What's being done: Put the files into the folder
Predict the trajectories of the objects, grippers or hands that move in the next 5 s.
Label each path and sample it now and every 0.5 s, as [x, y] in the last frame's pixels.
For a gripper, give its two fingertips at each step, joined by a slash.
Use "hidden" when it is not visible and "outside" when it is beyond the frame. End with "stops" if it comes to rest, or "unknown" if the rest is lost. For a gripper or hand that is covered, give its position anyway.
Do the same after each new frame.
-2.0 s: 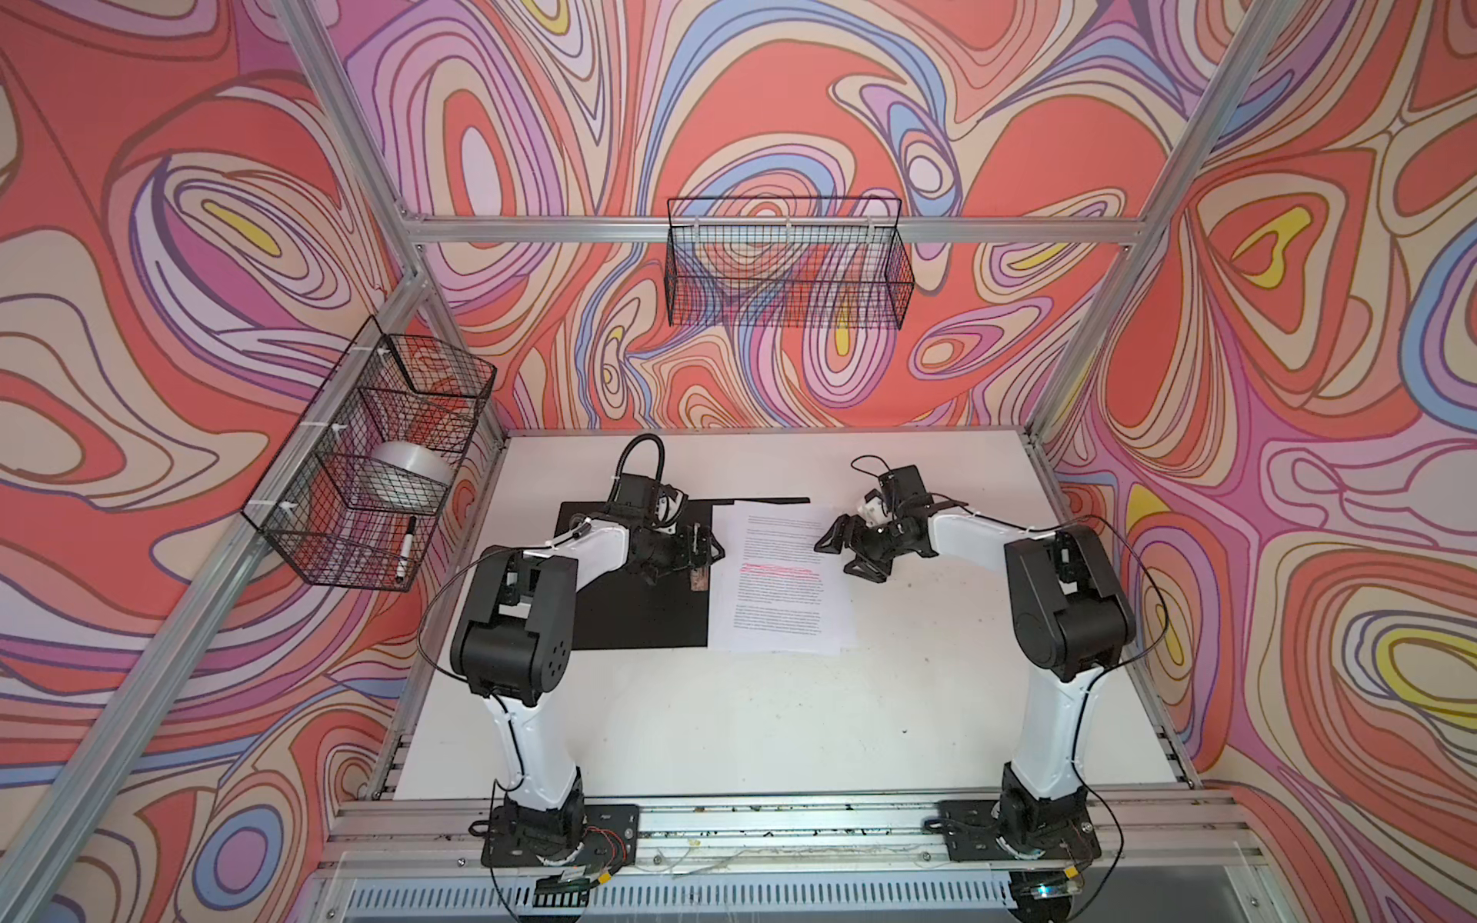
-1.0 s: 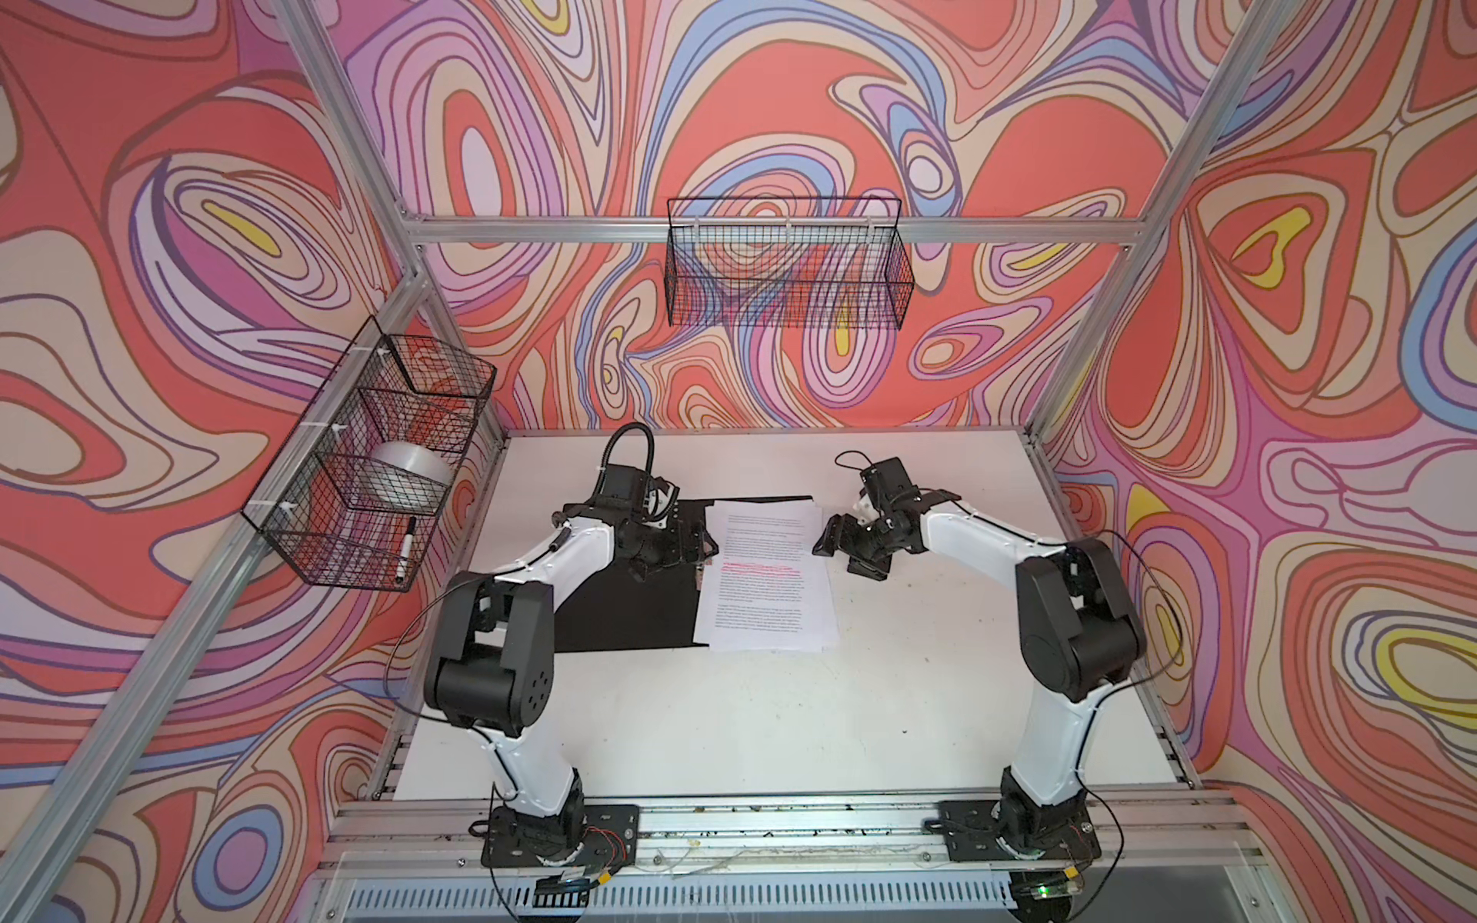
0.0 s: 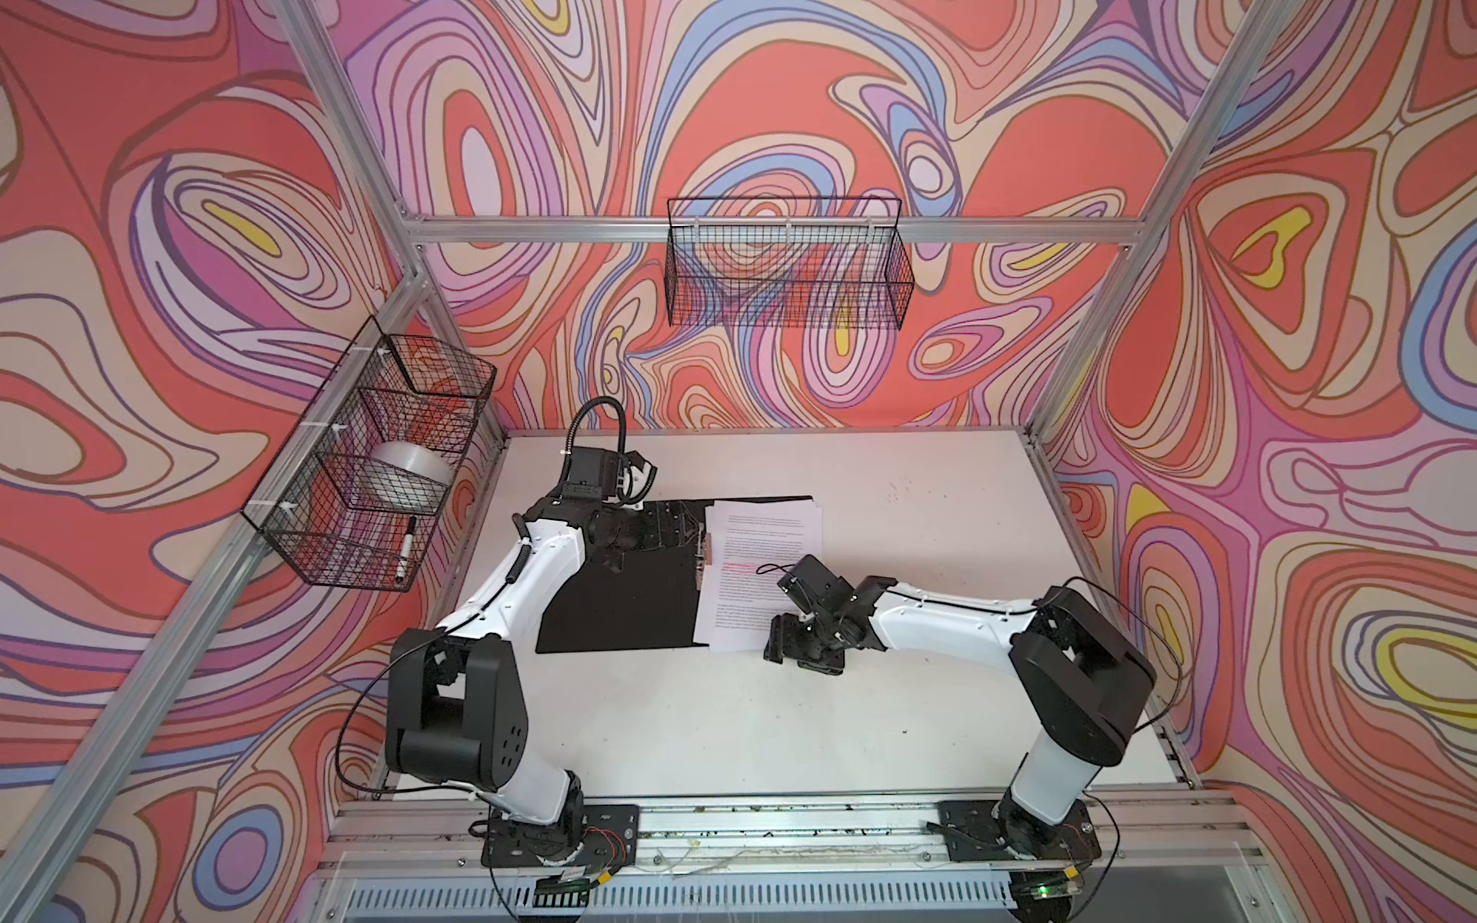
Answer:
robot's left gripper: [648, 537]/[695, 528] [650, 543]/[697, 533] [652, 559]/[698, 547] [659, 587]/[702, 569] [679, 595]/[720, 577] [694, 599]/[734, 581] [695, 608]/[736, 589] [684, 615]/[729, 602] [683, 625]/[728, 611] [675, 625]/[721, 614] [656, 557]/[704, 553]
robot's right gripper: [766, 656]/[803, 664] [762, 641]/[800, 646] [767, 590]/[809, 596] [811, 546]/[846, 562] [808, 565]/[842, 583] [802, 565]/[833, 584] [801, 567]/[830, 587] [785, 589]/[816, 608] [788, 587]/[821, 606] [786, 585]/[818, 604] [785, 533]/[819, 549]

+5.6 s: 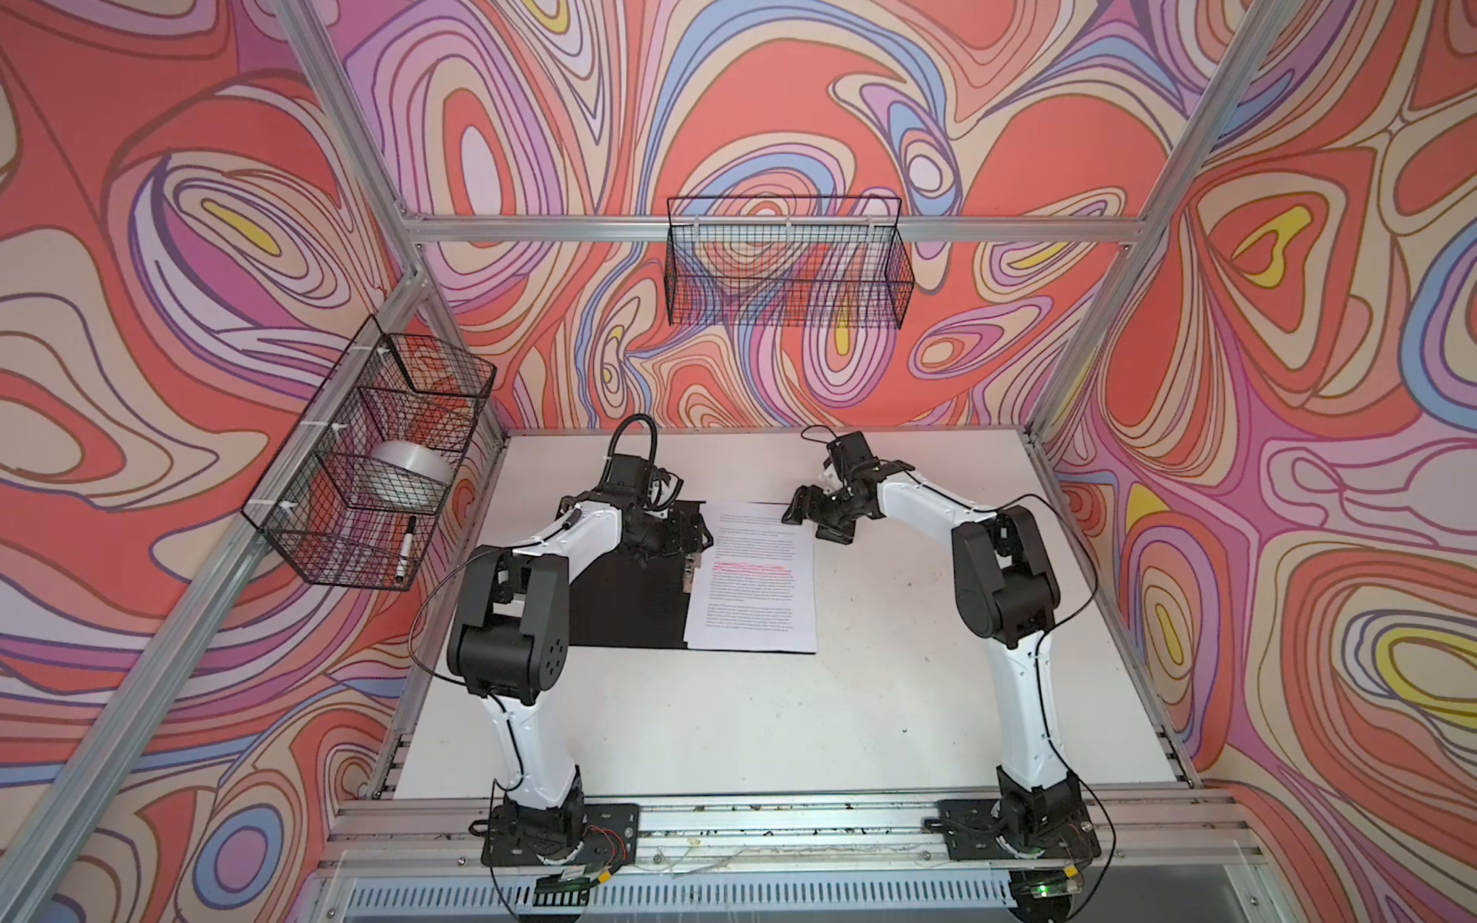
robot's left gripper: [666, 551]/[711, 543] [677, 555]/[719, 545] [682, 551]/[722, 539] [681, 550]/[721, 537] [682, 548]/[721, 535] [682, 547]/[721, 532] [682, 547]/[720, 532] [682, 545]/[720, 529] [662, 530]/[701, 515] [651, 575]/[693, 556] [648, 599]/[691, 580]
robot's right gripper: [784, 521]/[815, 535] [775, 520]/[807, 534] [771, 526]/[806, 536] [771, 518]/[807, 526] [767, 515]/[802, 524] [767, 515]/[803, 524] [764, 507]/[801, 515] [758, 506]/[794, 515] [773, 471]/[810, 480] [801, 560]/[838, 574] [784, 597]/[818, 612]

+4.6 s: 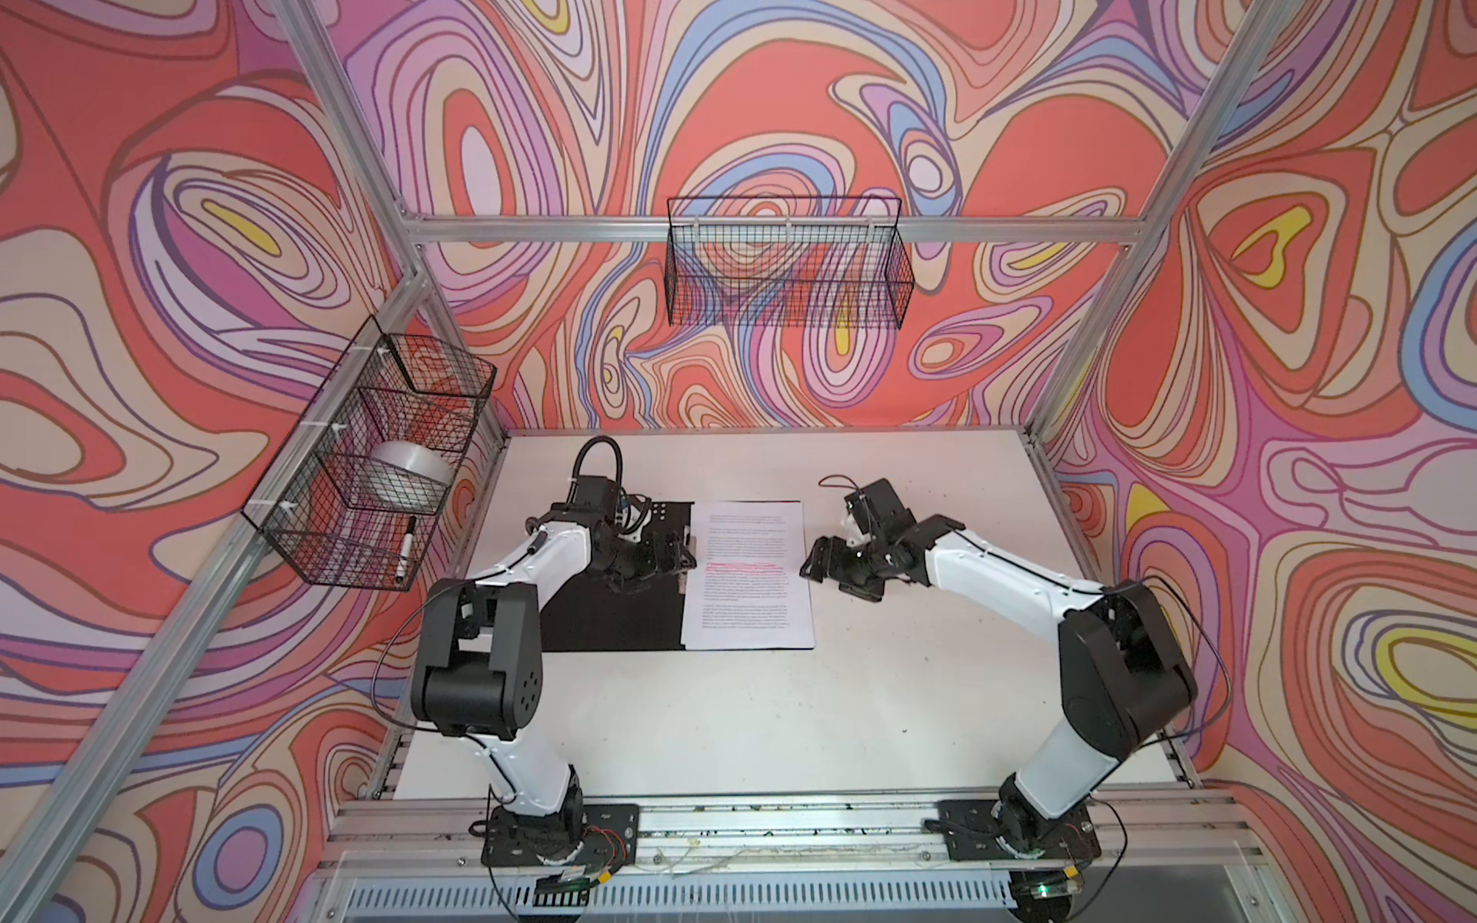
robot's left gripper: [650, 584]/[693, 565] [648, 604]/[691, 584] [648, 606]/[691, 587] [651, 605]/[693, 586] [655, 602]/[696, 584] [655, 602]/[696, 584] [655, 601]/[696, 583] [656, 601]/[696, 583] [644, 581]/[688, 569] [564, 570]/[618, 561] [534, 598]/[590, 588]
robot's right gripper: [802, 572]/[838, 586] [780, 601]/[815, 616] [784, 615]/[821, 629] [777, 621]/[814, 635] [774, 623]/[812, 637] [774, 622]/[813, 634] [771, 618]/[810, 629] [767, 618]/[806, 629] [776, 596]/[819, 604] [774, 538]/[815, 542] [789, 515]/[828, 519]

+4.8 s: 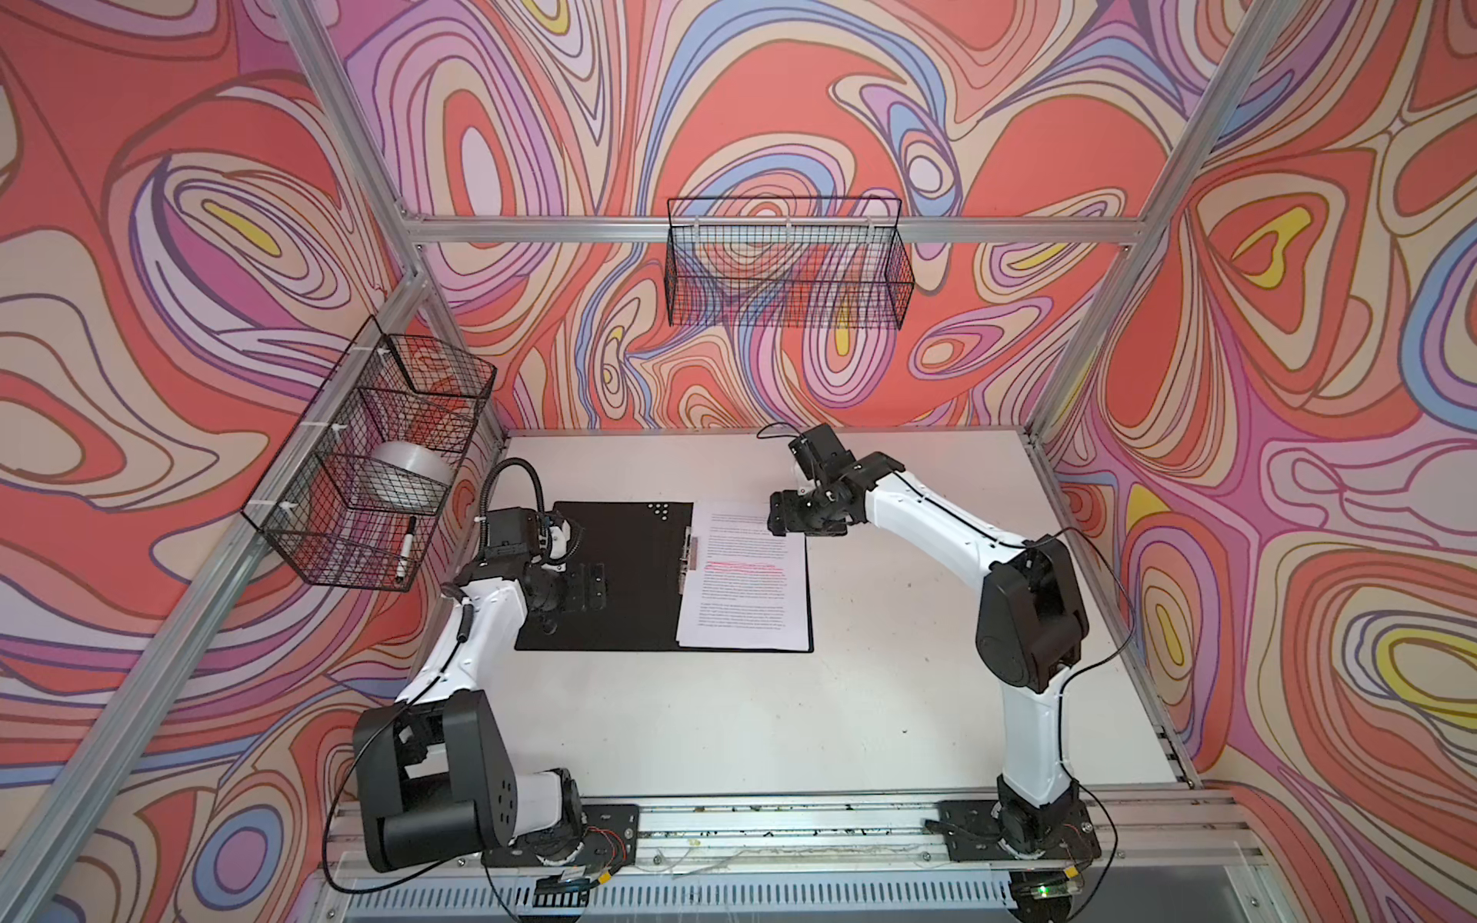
robot's left gripper: [550, 596]/[605, 589] [530, 588]/[586, 577] [575, 564]/[626, 559] [602, 557]/[648, 546] [614, 555]/[658, 541] stops
robot's right gripper: [771, 525]/[810, 526] [796, 510]/[833, 516] [802, 503]/[836, 513] [790, 496]/[822, 506] [779, 498]/[809, 509] [770, 501]/[800, 511] [768, 495]/[800, 504] [771, 498]/[804, 507] [768, 499]/[801, 508] [765, 501]/[797, 510] [788, 499]/[824, 508]

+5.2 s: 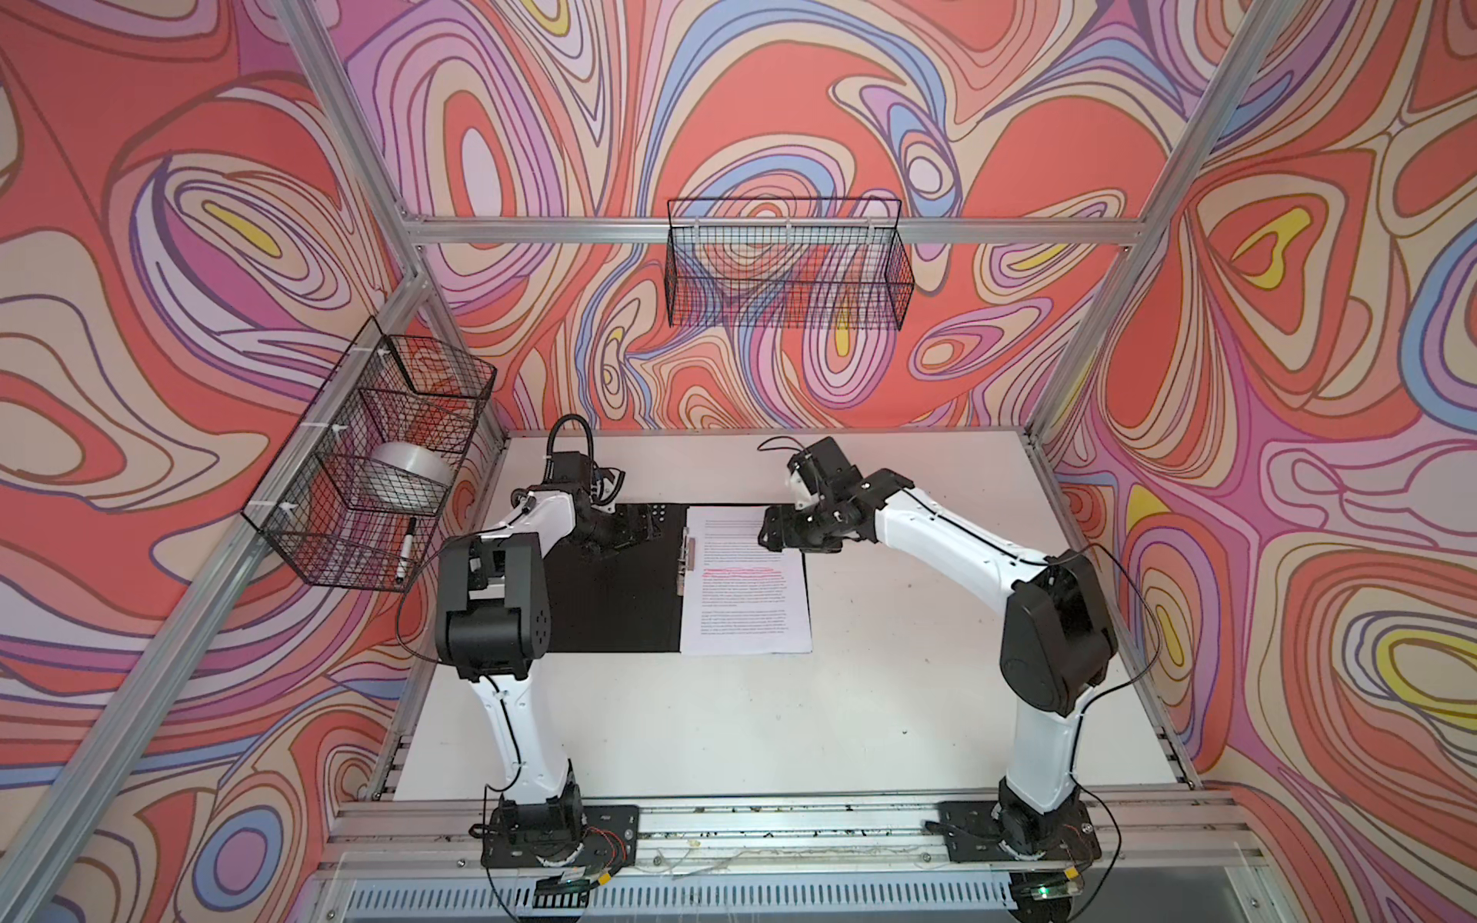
white printed paper sheets: [745, 579] [745, 579] [745, 579] [745, 579] [745, 579] [752, 579] [770, 578] stops
robot's left gripper: [619, 549]/[661, 533] [619, 548]/[661, 530] [612, 573]/[654, 553] [608, 574]/[645, 555] [634, 580]/[663, 557] [675, 569]/[697, 544] [704, 569]/[726, 545] [647, 563]/[670, 539] [651, 583]/[674, 557] stops
robot's right gripper: [760, 540]/[798, 541] [730, 668]/[767, 658] [673, 588]/[708, 579] [689, 513]/[714, 512] [685, 516]/[704, 517] [706, 486]/[726, 489] [724, 480]/[744, 485] [716, 511]/[733, 517] [710, 514]/[724, 520] [704, 523]/[718, 530] [698, 525]/[712, 532]

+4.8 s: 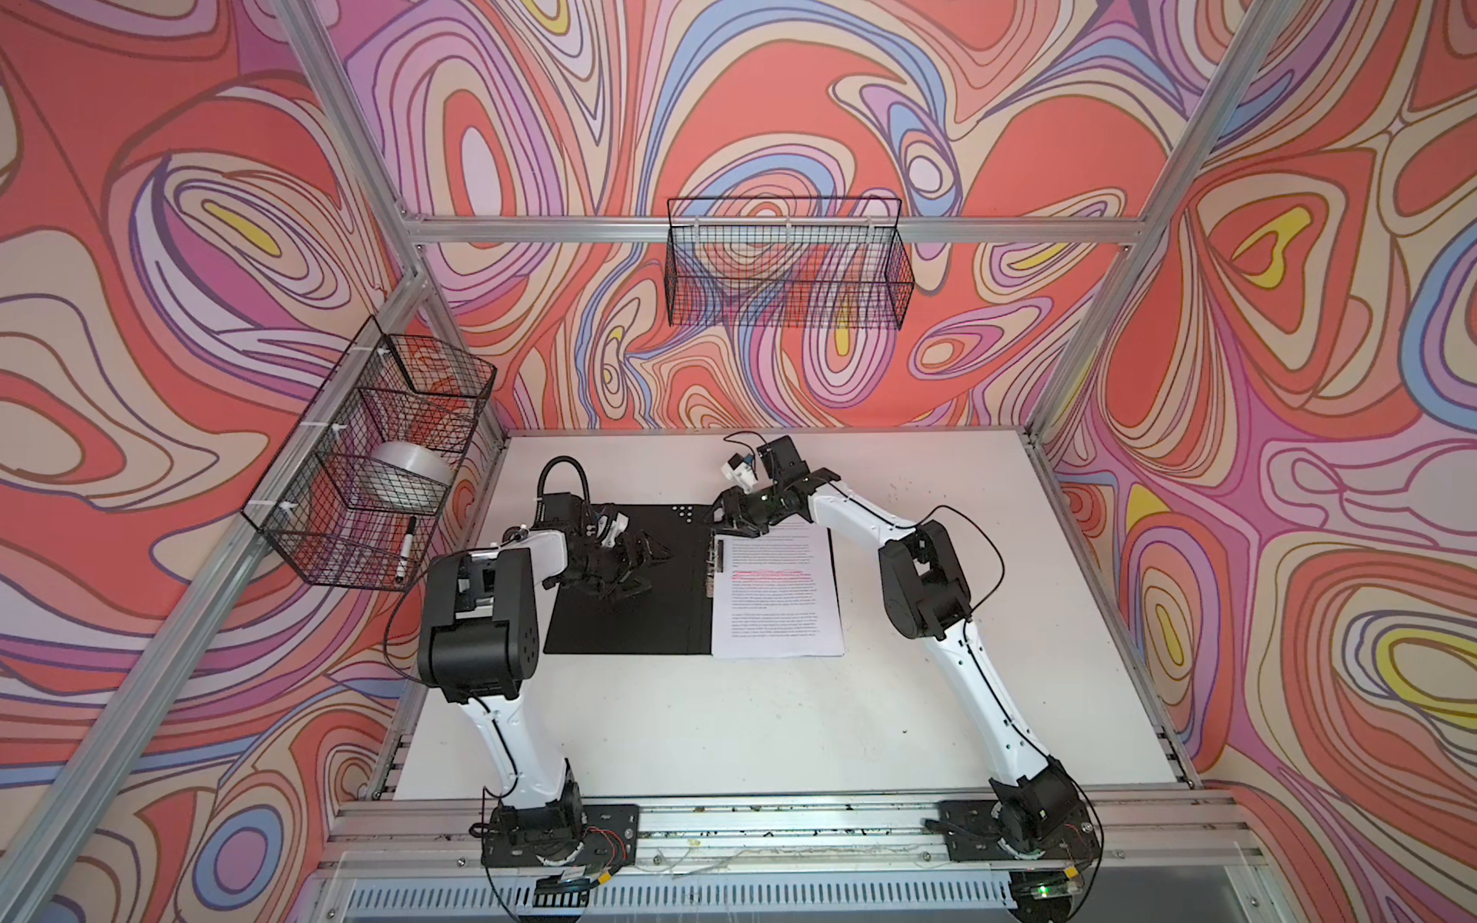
robot's left gripper: [651, 584]/[674, 558] [652, 585]/[675, 558] [651, 585]/[674, 557] [648, 582]/[672, 554] [634, 577]/[660, 549] [624, 571]/[653, 550] [604, 538]/[646, 546] [592, 564]/[629, 585] [593, 576]/[626, 596] stops
robot's right gripper: [699, 523]/[713, 530] [692, 527]/[705, 535] [689, 527]/[703, 533] [685, 549]/[698, 552] [691, 547]/[699, 546] [700, 556]/[705, 555] stops

